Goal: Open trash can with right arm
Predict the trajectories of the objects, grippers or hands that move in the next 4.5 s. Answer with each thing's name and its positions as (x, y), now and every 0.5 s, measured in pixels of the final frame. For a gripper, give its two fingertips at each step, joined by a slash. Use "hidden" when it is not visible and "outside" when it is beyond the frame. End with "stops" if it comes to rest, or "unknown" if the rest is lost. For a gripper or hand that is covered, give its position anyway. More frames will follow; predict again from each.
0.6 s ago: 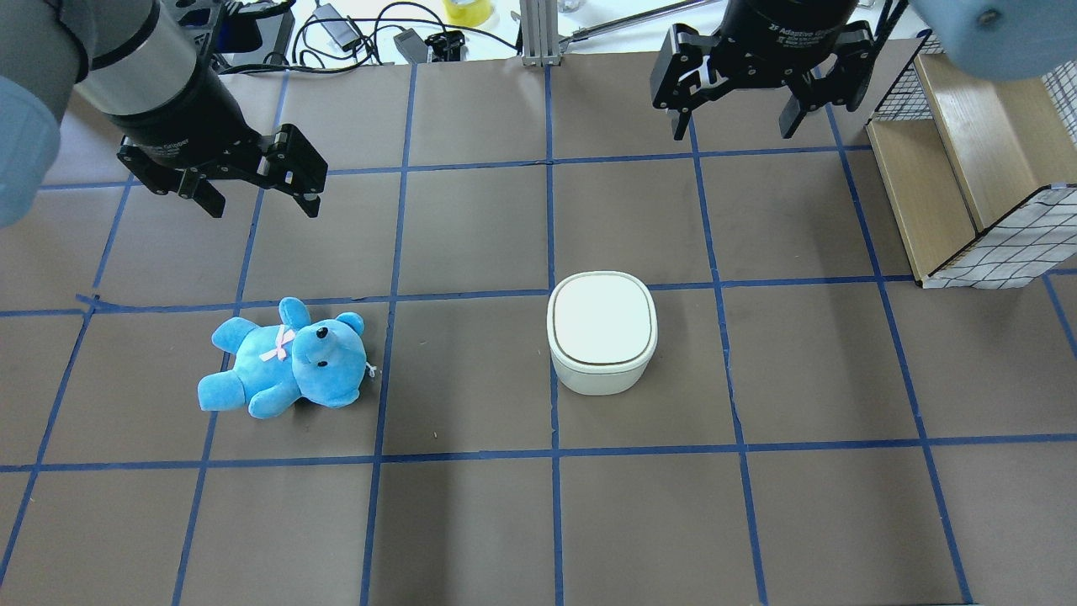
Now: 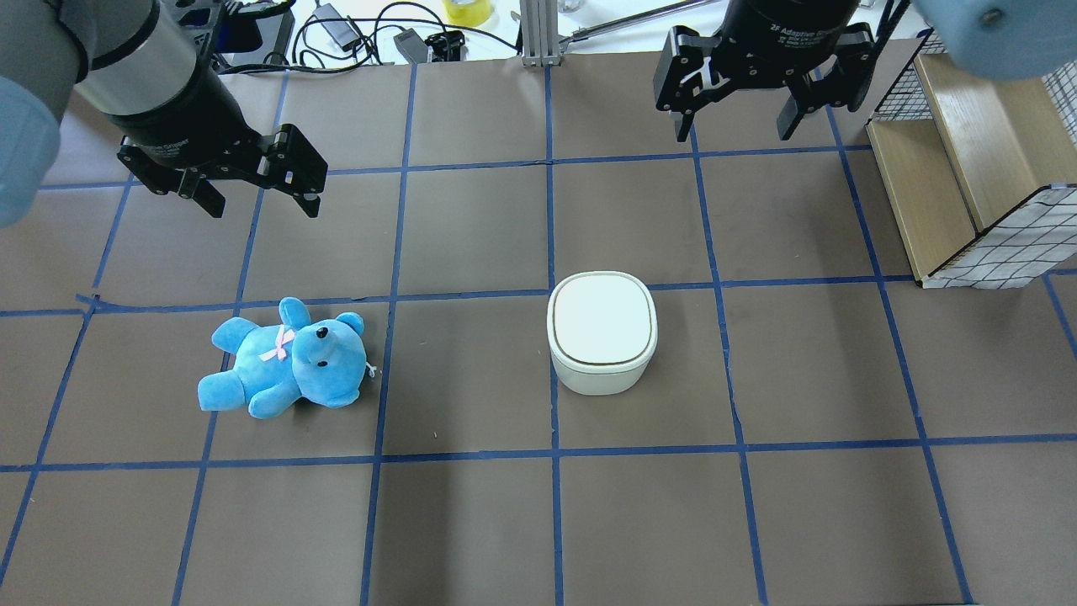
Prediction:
white trash can lid: (602, 316) (602, 316) (602, 316) (602, 316) (602, 317) (602, 318) (598, 315) (592, 310) (577, 301) (577, 301)
right gripper: (682, 138)/(784, 136) (656, 184)/(709, 183) (632, 233)/(639, 233) (620, 320)/(626, 320) (621, 332)/(628, 332) (622, 336)/(629, 336) (617, 318)/(630, 318) (612, 296)/(636, 296) (635, 232)/(707, 230) (722, 150)/(825, 148)

